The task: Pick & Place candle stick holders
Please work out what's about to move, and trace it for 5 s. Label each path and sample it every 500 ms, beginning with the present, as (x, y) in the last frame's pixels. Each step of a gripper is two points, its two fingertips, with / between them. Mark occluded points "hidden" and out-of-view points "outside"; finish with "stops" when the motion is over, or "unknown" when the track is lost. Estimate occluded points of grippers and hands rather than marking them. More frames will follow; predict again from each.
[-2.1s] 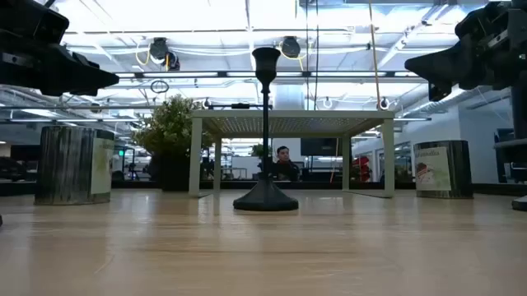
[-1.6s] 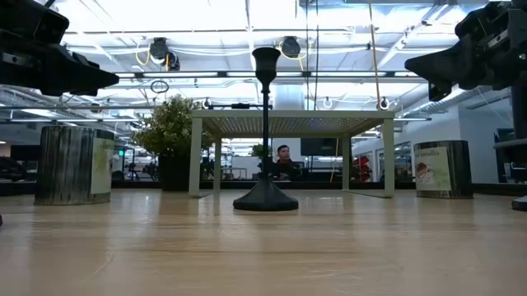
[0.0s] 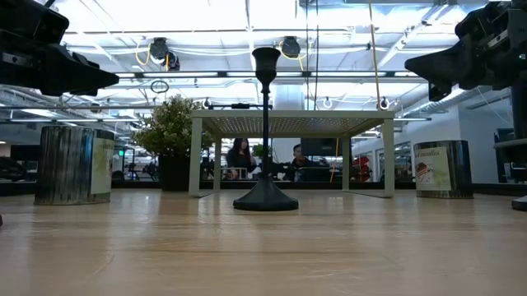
robot's left gripper: (118, 80)/(116, 79) (118, 80)/(116, 79) (118, 80)/(116, 79) (117, 81)/(115, 80) (120, 56)/(119, 56) (120, 56)/(119, 56) (120, 55)/(118, 55) (119, 55)/(118, 54) (114, 34)/(111, 31) (131, 22)/(116, 7) (136, 22)/(125, 7)
robot's right gripper: (415, 75)/(414, 75) (415, 75)/(414, 75) (415, 75)/(414, 75) (415, 75)/(414, 75) (415, 75)/(414, 75) (414, 62)/(414, 62) (418, 53)/(412, 61) (426, 49)/(413, 61) outside/(449, 16) outside/(492, 6) outside/(507, 50)

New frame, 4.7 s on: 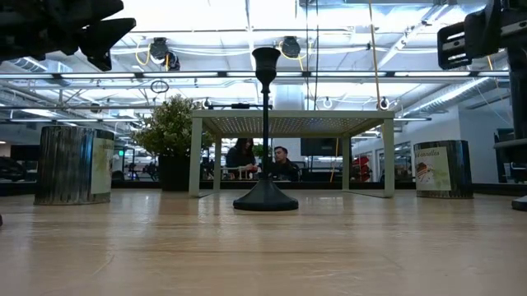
black candlestick holder: hidden hidden hidden (397, 46) (350, 44) (326, 79) (324, 88) stops
robot's left gripper: (135, 21)/(122, 6) (136, 22)/(125, 8) (138, 33)/(126, 22) (137, 27)/(126, 18) (138, 12)/(131, 4) (140, 16)/(134, 7) (140, 18)/(133, 7) (140, 18)/(133, 6) (140, 18)/(133, 6) (141, 21)/(134, 10) (141, 22)/(134, 10)
robot's right gripper: outside/(513, 15) outside/(516, 76) (523, 56)/(502, 63) outside (318, 6)/(321, 9) (308, 68)/(311, 70) (306, 73)/(309, 74) (309, 72)/(313, 74) (310, 78)/(320, 82) (326, 66)/(337, 71) (348, 30)/(342, 50)

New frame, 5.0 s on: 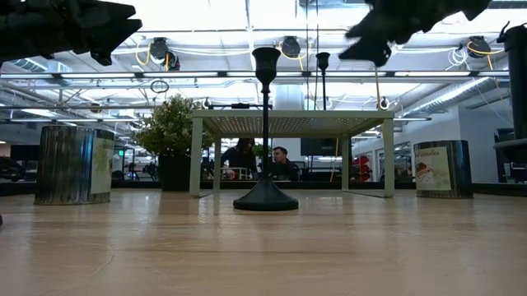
black candlestick holder: (265, 129) (265, 129) (265, 129) (265, 129) (259, 105) (275, 31) (282, 57) (289, 82) (286, 87) stops
robot's left gripper: (141, 22)/(134, 10) (144, 25)/(136, 12) (167, 19)/(161, 9) (169, 23)/(163, 13) (169, 23)/(163, 13) (169, 24)/(163, 14) (169, 23)/(163, 14) (169, 24)/(163, 16) (169, 31)/(163, 23) (154, 80)/(143, 75) (67, 73)/(18, 58)
robot's right gripper: (348, 30)/(342, 50) (347, 34)/(326, 61) (285, 112)/(279, 126) (262, 119)/(261, 126) (257, 88)/(257, 89) (284, 10)/(284, 11) (290, 63)/(290, 63) (292, 80)/(293, 80) (291, 85)/(295, 86) (288, 83)/(296, 85) (301, 67)/(308, 70)

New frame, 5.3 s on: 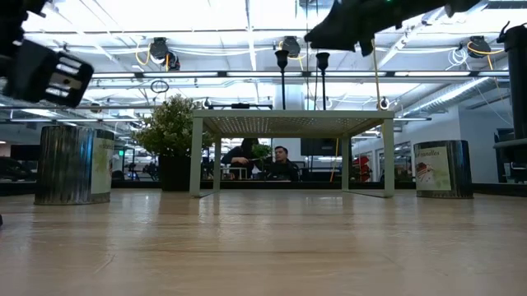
black candlestick holder: hidden hidden hidden (103, 46) (250, 26) (246, 64) (244, 73) (242, 82) (240, 87) stops
ribbed silver candle jar: (74, 165) (74, 165) (74, 165) (74, 165) (74, 165) (74, 165) (74, 165) (74, 165) (74, 165) (74, 165) (89, 144)
robot's left gripper: (14, 93)/outside outside outside outside (264, 8)/(265, 7) (250, 74)/(251, 73) (248, 88)/(250, 86) (230, 84)/(236, 80) (166, 83)/(166, 73) (108, 114)/(107, 107) (95, 138)/(97, 139)
robot's right gripper: (308, 36)/(314, 42) (311, 30)/(315, 38) (311, 28)/(315, 36) (311, 29)/(315, 37) (311, 29)/(315, 37) (312, 32)/(316, 39) (314, 37)/(317, 43) (314, 37)/(317, 43) (315, 40)/(319, 47) (319, 54)/(323, 60) (321, 58)/(325, 64)

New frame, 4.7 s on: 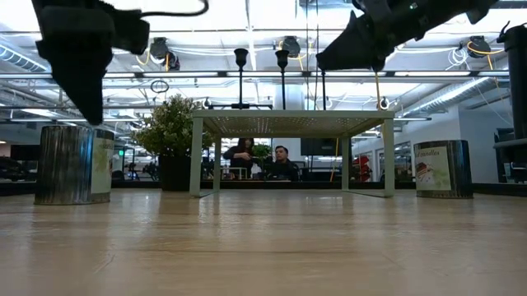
ribbed silver candle jar: (74, 165) (97, 133) (119, 101) (160, 80) (228, 75) (234, 79) (230, 83) (228, 86) (232, 86) stops
robot's left gripper: (97, 127)/(98, 125) (93, 142)/(95, 144) (88, 141)/(88, 141) (176, 4)/(176, 4) (242, 43)/(242, 43) (233, 65)/(233, 65) (232, 67)/(232, 67) (236, 68)/(236, 66) (242, 64)/(242, 62) (233, 27)/(233, 25) (238, 2)/outside
robot's right gripper: (320, 57)/(324, 64) (321, 58)/(325, 64) (320, 58)/(324, 64) (317, 49)/(321, 56) (318, 51)/(322, 58) (319, 55)/(323, 61) (319, 55)/(323, 61) (319, 55)/(323, 61) (351, 45)/(349, 52) (427, 110)/(426, 112) (446, 130)/(445, 129)

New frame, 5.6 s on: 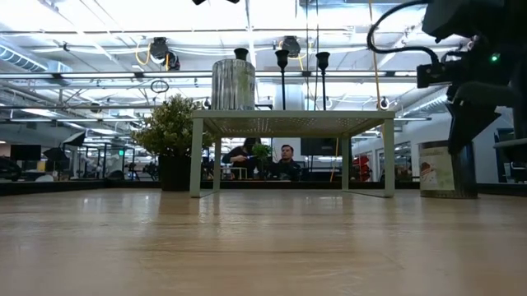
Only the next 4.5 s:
ribbed silver candle jar: (448, 169) (480, 163) (425, 129) (349, 90) (298, 76) (297, 82) (304, 84) (297, 85) (290, 85) (290, 85)
robot's left gripper: (238, 3)/(238, 0) outside outside outside outside outside outside outside outside outside
robot's right gripper: (459, 148)/(458, 147) (472, 147)/(472, 147) (455, 68)/(455, 69) (340, 1)/(340, 1) (295, 53)/(295, 53) (299, 67)/(299, 67) (297, 64)/(297, 65) (283, 59)/(283, 62) (286, 55)/(286, 58) (324, 9)/(322, 14)

